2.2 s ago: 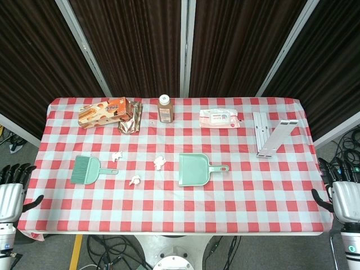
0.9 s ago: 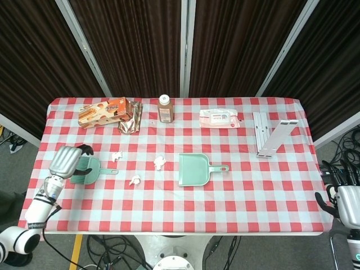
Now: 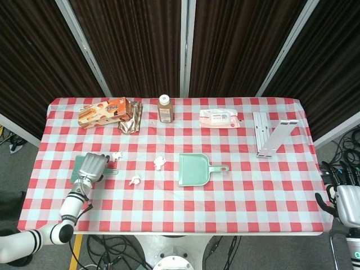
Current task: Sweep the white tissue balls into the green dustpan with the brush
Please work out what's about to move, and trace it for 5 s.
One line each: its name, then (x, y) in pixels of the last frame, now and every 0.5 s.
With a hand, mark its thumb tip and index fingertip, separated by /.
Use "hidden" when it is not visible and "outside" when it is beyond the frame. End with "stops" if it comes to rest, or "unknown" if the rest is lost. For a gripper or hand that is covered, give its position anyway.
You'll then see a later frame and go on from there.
left robot hand: (102, 177)/(109, 157) (104, 177)/(110, 159) (105, 176)/(111, 159) (106, 174)/(111, 160) (104, 169)/(107, 157) (99, 164)/(101, 154) (99, 166)/(100, 155) (99, 167)/(100, 157) (99, 167)/(101, 157) (99, 167)/(101, 156) (103, 163)/(104, 153)
right robot hand: (316, 194)/(322, 162) (318, 194)/(325, 163) (318, 195)/(325, 163) (317, 195)/(324, 163) (300, 191)/(301, 164) (259, 180)/(251, 162) (230, 173)/(223, 159) (222, 174)/(216, 160) (220, 174)/(215, 162) (218, 173)/(213, 162) (216, 172)/(211, 161)

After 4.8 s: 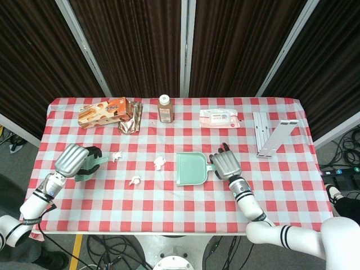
green hand brush: (88, 168) (99, 160) (122, 160) (138, 164) (131, 162) (129, 167) (146, 167) (158, 170) (149, 168) (146, 171) (159, 171)
green dustpan: (196, 168) (195, 167) (191, 169) (187, 170) (184, 169) (183, 168) (182, 167) (182, 168) (186, 170) (182, 172) (179, 173)
white tissue ball: (117, 156) (117, 156) hidden hidden (141, 165) (141, 165) hidden (166, 168) (165, 172) (166, 172) (167, 168)
white tissue ball: (135, 181) (135, 181) (135, 181) (135, 181) (135, 181) (136, 181) (144, 184) (156, 186) (153, 183) (157, 182) (164, 174)
white tissue ball: (160, 163) (160, 163) (160, 163) (160, 163) (160, 163) (160, 163) (162, 162) (172, 162) (175, 164) (172, 165) (171, 166)
left robot hand: (99, 166)/(101, 156) (109, 158)/(110, 148) (131, 159)/(133, 149) (145, 162)/(147, 151) (137, 160)/(138, 150) (134, 163)/(134, 154) (151, 162)/(151, 153) (163, 165)/(163, 155) (152, 163)/(151, 154) (150, 167)/(149, 157) (163, 167)/(161, 157)
right robot hand: (216, 172)/(211, 162) (216, 171)/(211, 161) (211, 172)/(205, 161) (207, 172)/(201, 162) (203, 171)/(198, 161) (202, 170)/(197, 160) (201, 169)/(196, 159) (201, 169)/(196, 160) (205, 170)/(199, 161) (202, 171)/(196, 162) (199, 172)/(192, 163)

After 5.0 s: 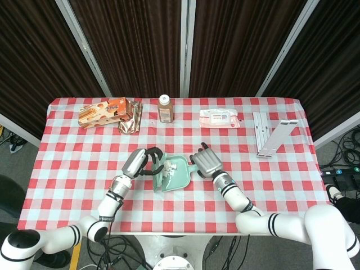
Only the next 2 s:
green hand brush: (159, 171) (170, 168) (168, 166) (143, 156) (119, 164)
green dustpan: (179, 173) (177, 169) (177, 168) (184, 167) (185, 167)
white tissue ball: (167, 168) (174, 169) (177, 169) (182, 168) (184, 169)
white tissue ball: (164, 174) (171, 179) (174, 179) (181, 177) (183, 178)
white tissue ball: (171, 166) (175, 160) (178, 159) (183, 157) (184, 159)
left robot hand: (163, 167)/(161, 157) (175, 163)/(173, 154) (175, 160)/(174, 150) (149, 154)/(148, 144) (129, 164)/(132, 154)
right robot hand: (199, 172)/(192, 163) (196, 170)/(191, 161) (197, 169)/(192, 160) (204, 168)/(199, 158) (211, 170)/(200, 147)

